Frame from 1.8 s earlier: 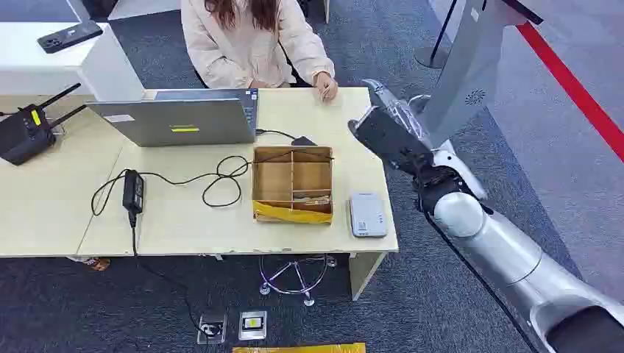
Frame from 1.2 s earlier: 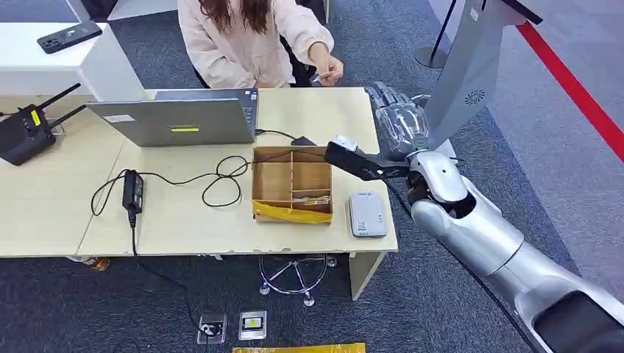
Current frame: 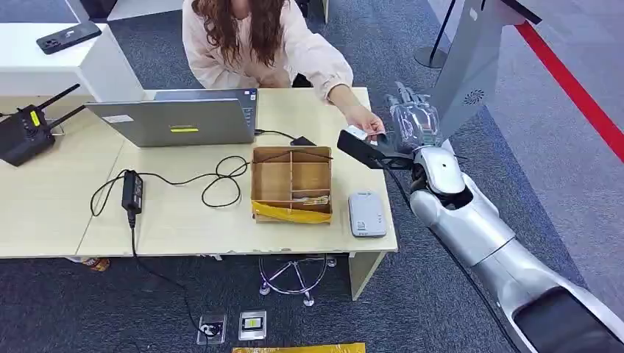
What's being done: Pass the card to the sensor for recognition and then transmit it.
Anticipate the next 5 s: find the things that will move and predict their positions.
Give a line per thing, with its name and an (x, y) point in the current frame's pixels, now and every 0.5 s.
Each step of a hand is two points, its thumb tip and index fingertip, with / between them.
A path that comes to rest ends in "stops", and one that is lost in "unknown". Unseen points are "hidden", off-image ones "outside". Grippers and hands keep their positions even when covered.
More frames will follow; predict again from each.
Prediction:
small white card: (378, 137) (380, 138) (382, 143) (377, 172) (372, 193) (371, 200) (375, 193) (381, 174) (369, 145) (349, 124) (354, 123)
right robot hand: (376, 142)/(387, 96) (382, 140)/(387, 125) (384, 146)/(384, 136) (379, 175)/(377, 165) (376, 196)/(372, 187) (377, 204)/(374, 196) (381, 197)/(380, 190) (385, 178)/(383, 171) (372, 148)/(368, 140) (352, 127)/(345, 119) (357, 126)/(351, 117)
woman's hand, image right: (372, 133)/(380, 136) (375, 134)/(382, 138) (311, 114)/(318, 126) (299, 106)/(306, 116) (292, 101)/(299, 110) (292, 101)/(299, 110) (291, 102)/(299, 110) (291, 102)/(299, 110) (291, 102)/(300, 110) (293, 101)/(308, 107) (318, 90)/(334, 92)

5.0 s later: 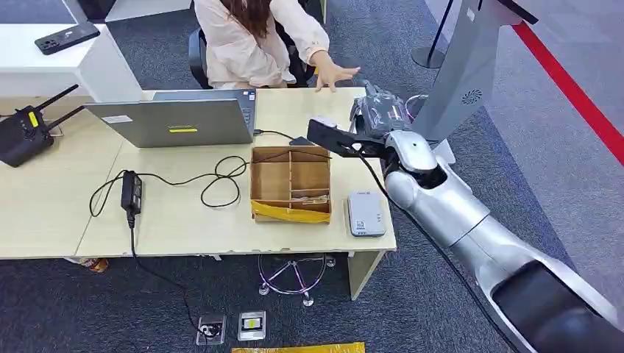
small white card: (354, 123) (358, 118) (354, 114) (349, 110) (336, 106) (296, 101) stops
right robot hand: (357, 126)/(351, 117) (361, 122)/(358, 112) (361, 124)/(363, 99) (362, 125)/(368, 86) (364, 128)/(374, 77) (370, 137)/(386, 85) (381, 155)/(409, 104) (364, 191)/(395, 123) (336, 228)/(367, 152) (329, 241)/(346, 166) (323, 240)/(331, 170)
woman's hand, image right: (318, 90)/(334, 92) (323, 100)/(340, 115) (329, 102)/(343, 112) (335, 104)/(346, 110) (332, 104)/(340, 106) (296, 95)/(304, 100) (273, 87)/(280, 89) outside outside outside outside

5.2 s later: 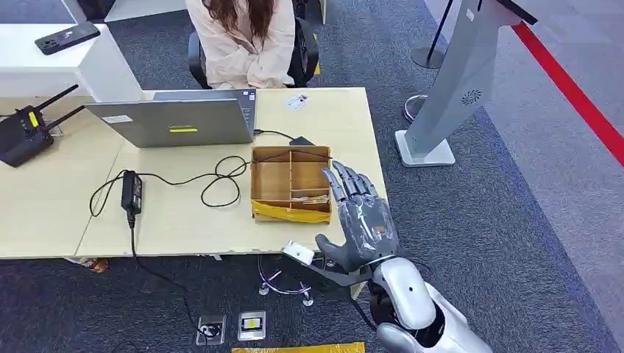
right robot hand: (319, 237)/(325, 170) (304, 229)/(305, 163) (294, 228)/(294, 167) (294, 228)/(293, 170) (299, 223)/(297, 167) (305, 221)/(304, 166) (306, 221)/(305, 167) (305, 223)/(304, 170) (308, 224)/(307, 172) (310, 220)/(311, 172) (306, 213)/(312, 173)

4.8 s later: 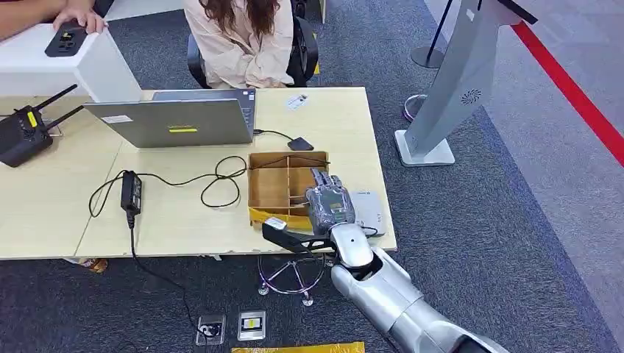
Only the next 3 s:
small tan packet: hidden hidden hidden hidden (316, 113) hidden (331, 108)
right robot hand: (309, 217)/(313, 173) (300, 206)/(310, 173) (294, 161)/(309, 122) (292, 145)/(301, 84) (312, 128)/(320, 78) (330, 123)/(336, 79) (337, 127)/(344, 82)
woman's hand, image right: outside outside (244, 85)/(239, 89) (273, 47)/(270, 53) (302, 89)/(299, 105) (328, 100)/(324, 116) (335, 98)/(339, 102)
bystander's hand, image left: (56, 27)/(82, 25) (59, 23)/(96, 28) (59, 23)/(96, 28) (59, 23)/(97, 27) (59, 23)/(101, 25) (59, 22)/(97, 21) outside

